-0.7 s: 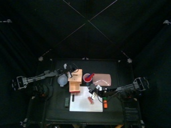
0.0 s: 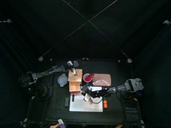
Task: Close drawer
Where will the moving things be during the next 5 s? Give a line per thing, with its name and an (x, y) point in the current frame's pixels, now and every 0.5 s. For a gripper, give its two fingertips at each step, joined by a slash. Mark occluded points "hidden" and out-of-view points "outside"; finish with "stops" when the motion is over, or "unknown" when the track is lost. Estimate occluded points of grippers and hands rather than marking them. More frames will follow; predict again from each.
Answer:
robot's left gripper: (79, 68)/(79, 68) (77, 64)/(77, 64) (77, 65)/(77, 65) (77, 66)/(77, 66) (77, 66)/(77, 66) (77, 66)/(77, 66) (77, 67)/(77, 67) stops
robot's right gripper: (82, 94)/(82, 93) (73, 87)/(73, 87) (71, 95)/(72, 95) (66, 94)/(66, 93) (67, 84)/(67, 83) (67, 85)/(67, 84) (68, 84)/(68, 83) (65, 88)/(66, 88) (72, 100)/(73, 100) (75, 101)/(75, 100) (73, 94)/(73, 93)

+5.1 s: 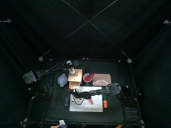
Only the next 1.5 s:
wooden drawer with red front: (75, 86) (75, 81) (75, 79) (75, 79)
robot's right gripper: (73, 93)/(73, 92) (73, 87)/(73, 87) (74, 83)/(74, 83) (75, 90)/(75, 90)

